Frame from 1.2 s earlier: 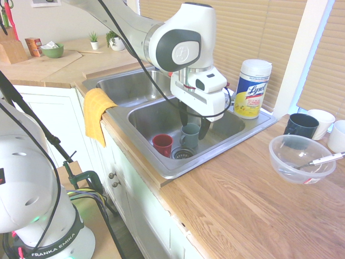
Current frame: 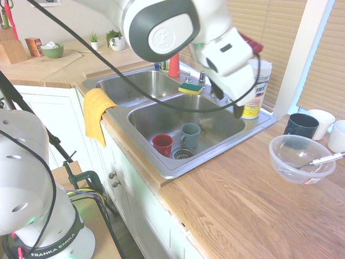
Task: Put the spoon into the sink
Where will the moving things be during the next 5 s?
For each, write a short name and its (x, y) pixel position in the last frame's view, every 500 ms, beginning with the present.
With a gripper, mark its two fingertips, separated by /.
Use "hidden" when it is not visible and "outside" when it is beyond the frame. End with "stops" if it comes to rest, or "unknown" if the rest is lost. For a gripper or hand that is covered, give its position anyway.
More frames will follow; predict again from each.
metal spoon with white handle: (314, 163) (314, 163) (314, 163) (314, 163) (314, 163) (314, 163) (315, 162) (315, 156) (312, 142) (292, 123) (243, 104)
gripper: (249, 118)/(232, 100) (299, 133)/(281, 110) (320, 161)/(302, 137) (328, 175)/(312, 150) (331, 178)/(316, 155) (326, 177)/(316, 161) (326, 175)/(321, 166) (327, 171)/(326, 170) (330, 154)/(330, 154) (317, 131)/(317, 130) (260, 111)/(260, 111)

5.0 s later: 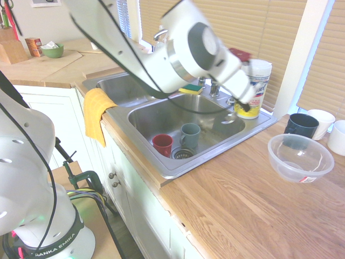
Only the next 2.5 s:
metal spoon with white handle: (243, 104) (206, 114) (202, 130) (201, 138) (201, 146) (202, 150)
gripper: (260, 111)/(260, 111) (218, 120)/(218, 120) (214, 137)/(214, 137) (212, 145)/(212, 145) (215, 154)/(214, 154) (215, 162)/(214, 162)

